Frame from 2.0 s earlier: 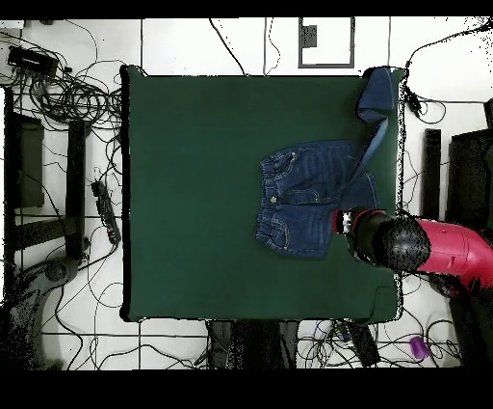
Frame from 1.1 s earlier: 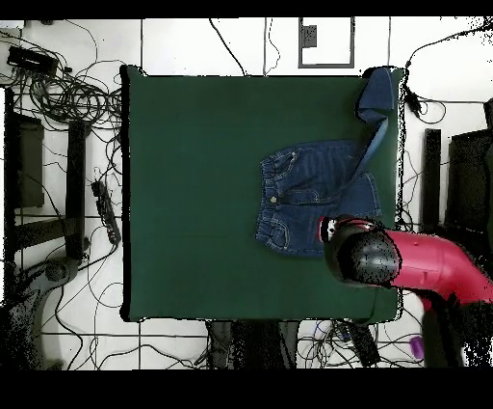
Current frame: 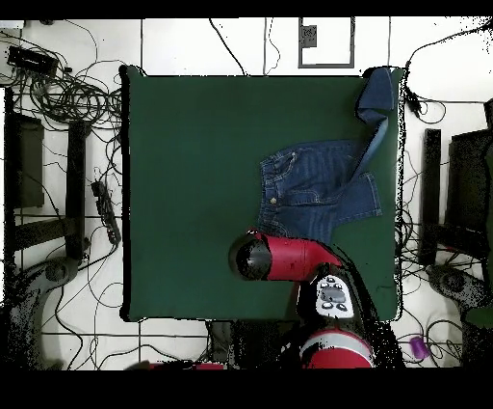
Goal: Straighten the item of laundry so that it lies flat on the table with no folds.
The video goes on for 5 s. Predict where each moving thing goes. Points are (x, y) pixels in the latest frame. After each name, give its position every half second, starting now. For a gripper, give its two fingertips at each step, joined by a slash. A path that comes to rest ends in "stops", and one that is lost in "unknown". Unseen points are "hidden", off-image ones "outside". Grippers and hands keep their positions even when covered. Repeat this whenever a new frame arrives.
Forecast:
blue denim jeans: (323, 185) (323, 185) (323, 185) (323, 185) (323, 185) (318, 185) (312, 185) (308, 186) (299, 186) (292, 186) (289, 185)
gripper: (262, 235)/(274, 243) (266, 236)/(278, 244) (268, 234)/(273, 238) (271, 235)/(271, 236) (271, 235)/(272, 235) (258, 225)/(258, 226) (249, 222)/(250, 222) (241, 218)/(241, 219) (220, 212)/(220, 212) (208, 207)/(208, 208) (203, 199)/(203, 200)

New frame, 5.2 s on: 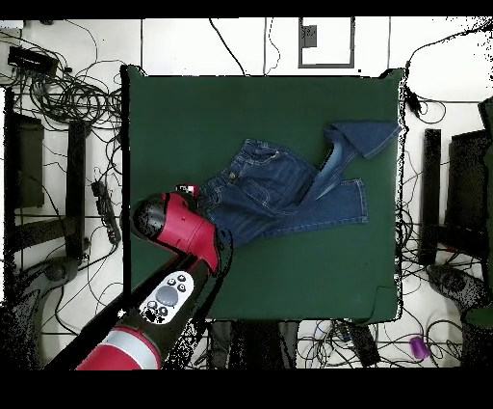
blue denim jeans: (288, 185) (282, 184) (279, 183) (275, 185) (272, 190) (270, 193) (270, 195) (269, 197) (267, 199) (261, 202) (253, 205)
gripper: (200, 196)/(200, 197) (190, 184)/(190, 185) (185, 181)/(185, 182) (180, 192)/(179, 192) (177, 210)/(177, 210) (199, 213)/(199, 213) (203, 220)/(203, 221) (195, 228)/(195, 229) (187, 234)/(188, 235) (177, 239)/(177, 240) (166, 247)/(166, 248)

